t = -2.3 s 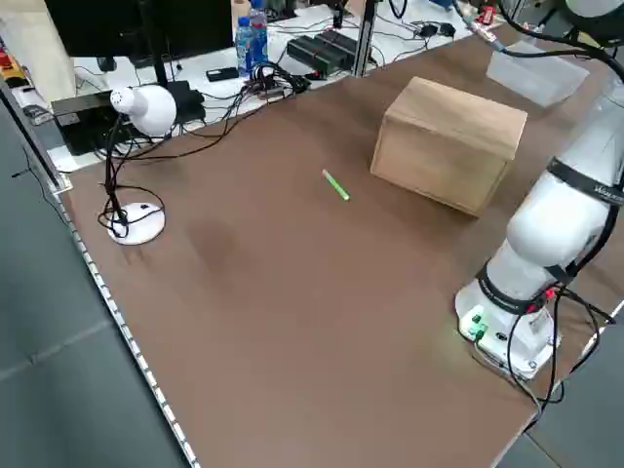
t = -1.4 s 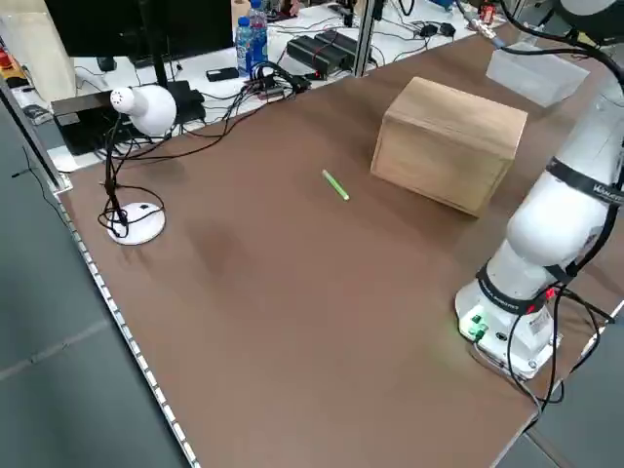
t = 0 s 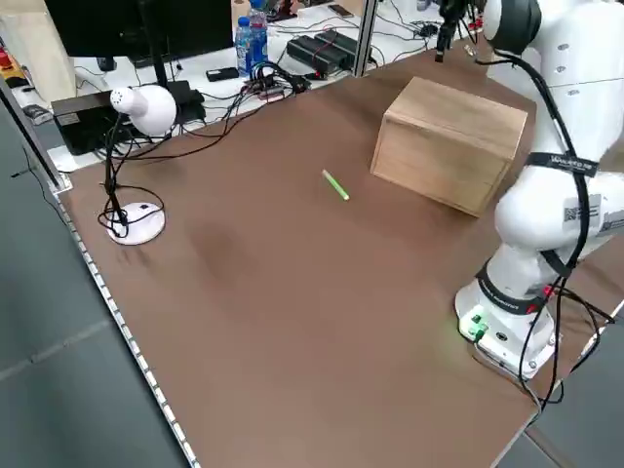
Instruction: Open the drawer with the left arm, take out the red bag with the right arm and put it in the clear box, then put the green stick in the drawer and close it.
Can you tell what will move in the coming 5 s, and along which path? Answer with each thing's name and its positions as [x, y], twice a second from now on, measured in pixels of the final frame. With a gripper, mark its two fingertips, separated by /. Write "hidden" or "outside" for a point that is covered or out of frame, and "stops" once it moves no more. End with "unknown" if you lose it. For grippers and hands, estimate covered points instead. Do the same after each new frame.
wooden drawer: hidden hidden hidden hidden hidden hidden [460, 122] [463, 119] [466, 116] [468, 114] [471, 112]
left gripper: [438, 61]/[443, 57] [450, 75]/[455, 72] [462, 88]/[468, 87] [467, 94]/[473, 94] [467, 94]/[474, 95] [469, 94]/[475, 95] [470, 94]/[477, 95] [471, 92]/[478, 93] [473, 90]/[479, 91] [479, 88]/[485, 89] [485, 86]/[490, 87]

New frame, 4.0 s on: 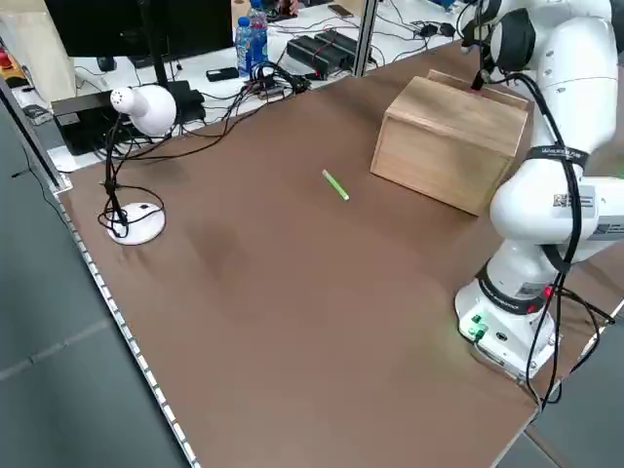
small red bag: [475, 96] [478, 94] [482, 92] stops
left gripper: [473, 90]/[479, 91] [479, 88]/[485, 89] [485, 86]/[490, 87] [490, 84]/[496, 85] [491, 82]/[497, 83] [491, 82]/[497, 83] [492, 81]/[498, 82] [492, 78]/[499, 79] [491, 65]/[502, 65] [490, 53]/[505, 51] [433, 63]/[451, 59]

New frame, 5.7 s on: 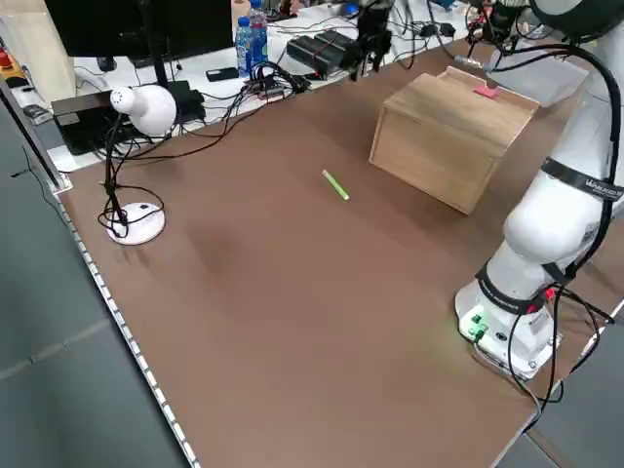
small red bag: [486, 92] [486, 92] [486, 92] [486, 92] [484, 88] [491, 75] [506, 59] [521, 43] [522, 47] [521, 55] [520, 63]
green stick: [335, 185] [335, 185] [335, 185] [335, 185] [333, 175] [351, 147] [383, 112] [415, 76] [442, 73] [467, 77] [487, 81]
left gripper: [353, 78]/[376, 71] [336, 133]/[361, 125] [328, 171]/[349, 163] [331, 183]/[343, 177] [330, 178]/[337, 174] [348, 151]/[355, 147] [380, 115]/[387, 111] [412, 80]/[419, 76] [438, 76]/[445, 72] [463, 80]/[470, 76] [478, 81]/[486, 77]
right gripper: [470, 53]/[505, 58] [471, 72]/[503, 79] [473, 86]/[500, 93] [479, 90]/[496, 95] [480, 84]/[489, 87] [487, 69]/[494, 71] [502, 53]/[508, 55] [516, 36]/[523, 38] [517, 39]/[528, 42] [514, 46]/[531, 50] [510, 51]/[532, 56]

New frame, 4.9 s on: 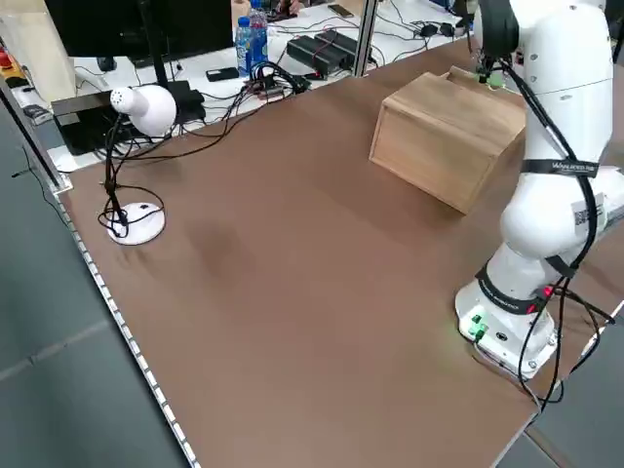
small red bag: [520, 62] [520, 68] [520, 73] stops
left gripper: [483, 83]/[489, 79] [461, 74]/[474, 69] [440, 65]/[458, 59] [405, 52]/[428, 45] [366, 39]/[394, 32] [351, 38]/[382, 33] [339, 38]/[372, 33] stops
right gripper: [512, 52]/[533, 57] [504, 50]/[528, 55] [496, 48]/[524, 53] [492, 52]/[512, 56] [491, 62]/[499, 64] [492, 76]/[499, 78] [492, 87]/[498, 89] [491, 88]/[498, 90] [490, 89]/[498, 91] [489, 93]/[496, 96] [487, 98]/[495, 100]

